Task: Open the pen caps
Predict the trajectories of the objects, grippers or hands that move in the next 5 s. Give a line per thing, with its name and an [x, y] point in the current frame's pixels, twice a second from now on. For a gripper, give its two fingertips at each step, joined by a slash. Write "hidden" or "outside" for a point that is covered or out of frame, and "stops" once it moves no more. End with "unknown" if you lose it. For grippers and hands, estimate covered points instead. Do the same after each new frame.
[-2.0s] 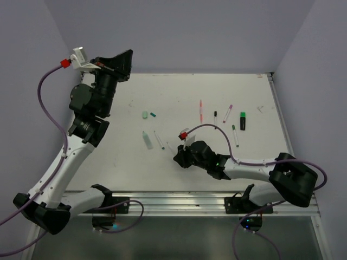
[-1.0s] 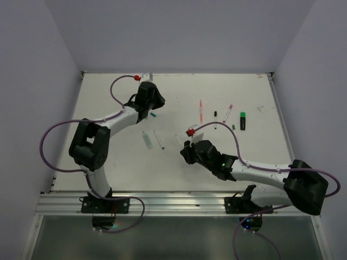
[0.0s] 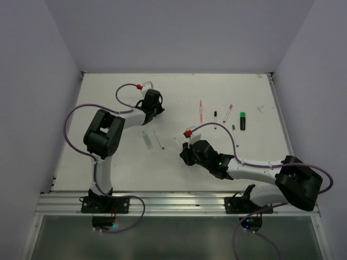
white pen with blue end: [180, 146] [180, 146] [175, 143] [170, 140] stops
white pen with green end: [235, 136] [235, 136] [235, 136] [235, 136] [235, 136] [235, 136] [235, 136] [235, 136] [233, 137] [205, 141] [185, 144]
dark green pen cap: [234, 127] [234, 127] [234, 127] [234, 127] [234, 127] hidden hidden hidden hidden [204, 130] hidden
robot's left gripper: [159, 108]/[160, 107] [157, 109]/[160, 108] [152, 100]/[161, 97] [124, 90]/[144, 84] [114, 104]/[134, 101] [109, 116]/[130, 113] [109, 116]/[130, 114] [109, 116]/[130, 114] [109, 116]/[130, 114] [127, 121]/[145, 120] [150, 130]/[163, 128]
robot's right gripper: [181, 154]/[182, 153] [181, 154]/[183, 153] [178, 150]/[179, 149] [171, 144]/[173, 143] [167, 142]/[173, 140] [190, 125]/[203, 124] [227, 131]/[238, 134] [230, 137]/[239, 140] [232, 138]/[234, 139] [205, 143]/[207, 143] [172, 150]/[174, 149]

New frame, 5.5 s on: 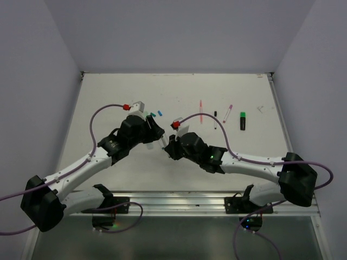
white pen with green end: [165, 146] [164, 146] [163, 145] [162, 144] [162, 139] [166, 127] [170, 146] [177, 152] [189, 143] [190, 145] [187, 147]
dark green pen cap: hidden hidden hidden hidden hidden hidden hidden [135, 72] [161, 90] [170, 107] [167, 110]
robot's left gripper: [156, 133]/[164, 131] [160, 131]/[163, 130] [160, 132]/[162, 131] [159, 130]/[161, 130] [159, 121]/[161, 121] [163, 106]/[165, 106] [153, 93]/[155, 92] [124, 55]/[125, 53] [161, 84]/[162, 83] [167, 105]/[168, 105] [163, 110]/[165, 109]
robot's right gripper: [166, 148]/[167, 147] [163, 148]/[165, 147] [161, 150]/[166, 147] [160, 148]/[161, 147] [159, 143]/[161, 142] [162, 131]/[164, 131] [162, 137]/[164, 136] [174, 159]/[175, 158] [189, 147]/[191, 146] [190, 149]/[192, 149] [187, 152]/[189, 151]

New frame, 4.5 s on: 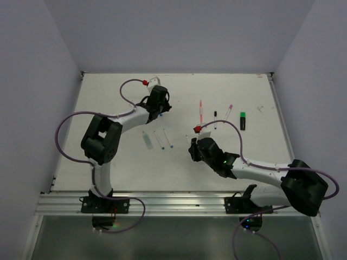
white pen with green end: [190, 145] [187, 147] [185, 148] [181, 141] [177, 137] stops
white pen with pink end: [228, 114] [228, 114] [228, 114] [228, 114] [228, 114] [228, 114] [228, 114] hidden [228, 114] [228, 113] [217, 112]
robot's left gripper: [167, 105]/[168, 105] [163, 110]/[165, 109] [160, 108]/[164, 106] [157, 104]/[166, 100] [129, 88]/[148, 81] [102, 108]/[125, 104] [101, 119]/[123, 117] [101, 120]/[122, 117] [101, 120]/[122, 117] [103, 119]/[124, 117] [129, 116]/[148, 114]
robot's right gripper: [190, 149]/[192, 149] [187, 152]/[189, 151] [185, 153]/[187, 152] [182, 144]/[184, 144] [176, 139]/[178, 138] [175, 138]/[177, 137] [178, 135]/[186, 133] [220, 111]/[229, 114] [225, 114]/[232, 116] [227, 117]/[229, 118] [213, 111]/[215, 111]

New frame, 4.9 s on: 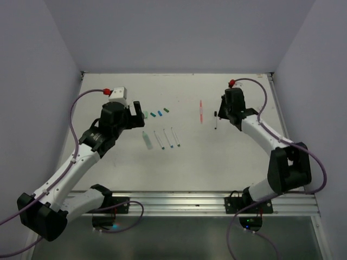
white pen with pink end: [223, 109] [181, 127] [174, 131] [173, 132] [172, 134] [172, 133] [172, 133] [176, 140] [181, 147] [186, 145] [188, 145]
pink pen cap: hidden [177, 116] [170, 120] hidden hidden hidden hidden hidden hidden hidden hidden
robot's left gripper: [123, 116]/[143, 115] [156, 118]/[171, 117] [164, 117]/[173, 115] [171, 117]/[172, 117] [170, 118]/[171, 118] [171, 119]/[172, 119] [170, 117]/[172, 117] [172, 109]/[173, 109] [135, 57]/[136, 56] [142, 57]/[144, 57] [167, 89]/[169, 88]
robot's right gripper: [220, 112]/[222, 112] [182, 133]/[184, 132] [175, 135]/[176, 134] [173, 135]/[175, 134] [170, 140]/[176, 136] [167, 137]/[171, 134] [168, 135]/[169, 133] [169, 130]/[170, 129] [180, 154]/[182, 153] [185, 150]/[187, 149] [188, 149]/[190, 148]

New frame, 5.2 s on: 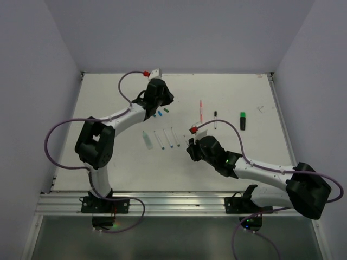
white pen with pink end: [188, 145] [189, 145] [189, 146] [188, 141] [186, 136] [183, 136] stops
white pen with black cap: [215, 120] [215, 120] [215, 120] [215, 120] [215, 120] [215, 120] [215, 120] hidden [216, 120] [216, 121] [192, 124]
robot's left gripper: [171, 97]/[172, 96] [172, 105]/[174, 105] [172, 105]/[175, 104] [171, 105]/[176, 103] [155, 79]/[170, 74] [114, 89]/[135, 83] [99, 112]/[121, 108] [98, 116]/[120, 112] [97, 117]/[119, 112] [109, 115]/[130, 113] [151, 115]/[166, 114]
robot's right gripper: [187, 149]/[189, 148] [188, 150]/[190, 149] [188, 150]/[190, 149] [189, 147]/[191, 146] [183, 136]/[185, 135] [181, 137]/[184, 136] [184, 136]/[193, 134] [215, 113]/[226, 114] [214, 123]/[221, 123] [218, 125]/[218, 125] [189, 125]/[189, 125]

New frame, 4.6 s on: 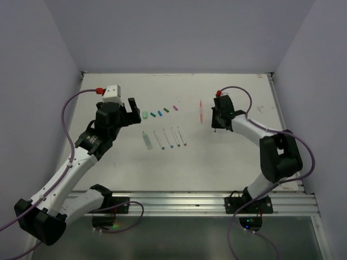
white pen with black cap: [215, 122] [183, 125] [177, 128] [175, 129] [175, 129] [174, 129] [173, 130] [173, 131] [172, 130] [172, 130] [172, 124]
robot's left gripper: [118, 112]/[139, 110] [160, 117]/[173, 117] [168, 121]/[177, 120] [170, 117]/[177, 116] [171, 117]/[176, 116] [172, 116]/[174, 116] [171, 117]/[172, 117] [169, 118]/[174, 118] [169, 119]/[174, 118] [171, 118]/[173, 118] [169, 109]/[171, 109]
robot's right gripper: [215, 125]/[215, 125] [184, 128]/[185, 128] [178, 130]/[178, 130] [176, 132]/[176, 132] [175, 133]/[175, 132] [174, 133]/[176, 132] [171, 136]/[175, 134] [171, 136]/[172, 135] [171, 135]/[172, 134] [171, 135]/[172, 134] [170, 129]/[171, 129]

